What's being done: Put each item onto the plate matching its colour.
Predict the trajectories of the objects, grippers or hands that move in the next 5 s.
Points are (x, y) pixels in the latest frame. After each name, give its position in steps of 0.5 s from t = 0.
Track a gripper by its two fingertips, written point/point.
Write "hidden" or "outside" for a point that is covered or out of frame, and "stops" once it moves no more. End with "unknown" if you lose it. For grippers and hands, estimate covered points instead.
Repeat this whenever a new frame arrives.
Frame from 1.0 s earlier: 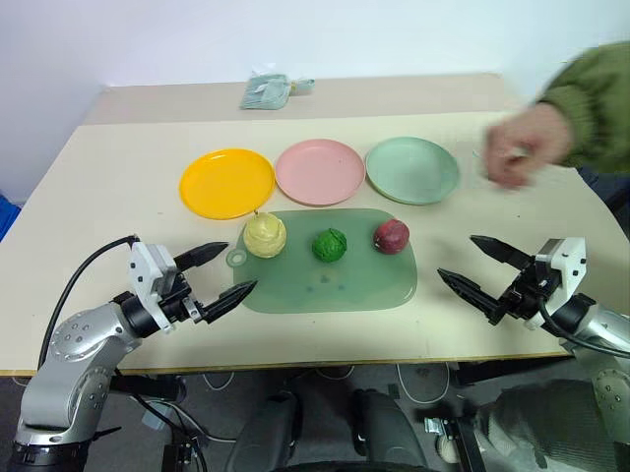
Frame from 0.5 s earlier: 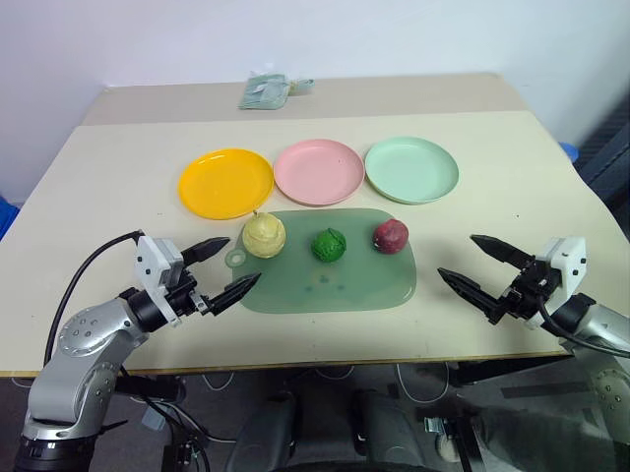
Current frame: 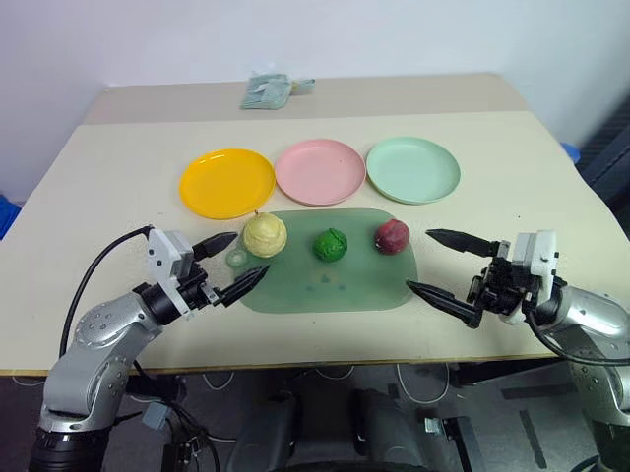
pale yellow pear: (265, 235) (265, 235) (252, 208) (240, 181) (229, 160) hidden (211, 155) (216, 155) (213, 155) (211, 156) (204, 157)
small green cabbage: (330, 245) (330, 245) (330, 245) (330, 245) (330, 245) (328, 244) (324, 244) (328, 244) (326, 244) (334, 222) (385, 128)
left gripper: (238, 233)/(270, 265) (231, 220)/(266, 242) (225, 194)/(257, 207) (219, 168)/(248, 173) (209, 145)/(247, 141) (265, 147)/(301, 157) (280, 211)/(301, 246) (225, 271)/(234, 322) (227, 272)/(239, 323) (229, 264)/(245, 313) (236, 243)/(257, 289)
right gripper: (426, 232)/(406, 282) (413, 229)/(395, 283) (410, 218)/(388, 270) (406, 207)/(381, 256) (403, 197)/(375, 244) (407, 204)/(374, 245) (380, 206)/(355, 251) (343, 222)/(321, 259) (333, 225)/(314, 262) (338, 207)/(329, 223) (391, 115)/(377, 126)

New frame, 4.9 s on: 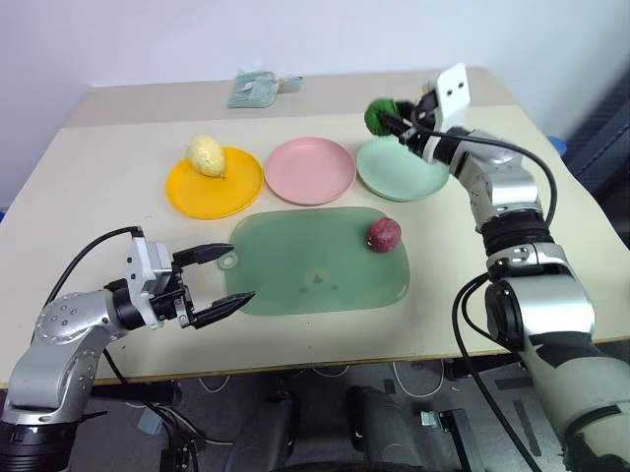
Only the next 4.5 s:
small green cabbage: (382, 117) (398, 174) (399, 182) (402, 184) (403, 184) hidden (397, 182) hidden hidden (411, 186)
dark red round fruit: (383, 234) (375, 233) (380, 233) (369, 242) (366, 234) (338, 182) (315, 171) (302, 149) (309, 149) (313, 148)
left gripper: (234, 247)/(255, 293) (241, 228)/(267, 271) (255, 230)/(278, 273) (263, 230)/(282, 274) (254, 244)/(276, 288) (251, 242)/(275, 286) (237, 236)/(271, 272) (225, 214)/(267, 239) (232, 214)/(270, 239) (236, 213)/(273, 239)
right gripper: (391, 104)/(378, 115) (394, 157)/(373, 168) (407, 153)/(381, 177) (385, 227)/(360, 249) (374, 223)/(351, 242) (348, 171)/(324, 190) (339, 160)/(317, 175) (373, 136)/(344, 161) (430, 190)/(397, 215) (464, 222)/(429, 248)

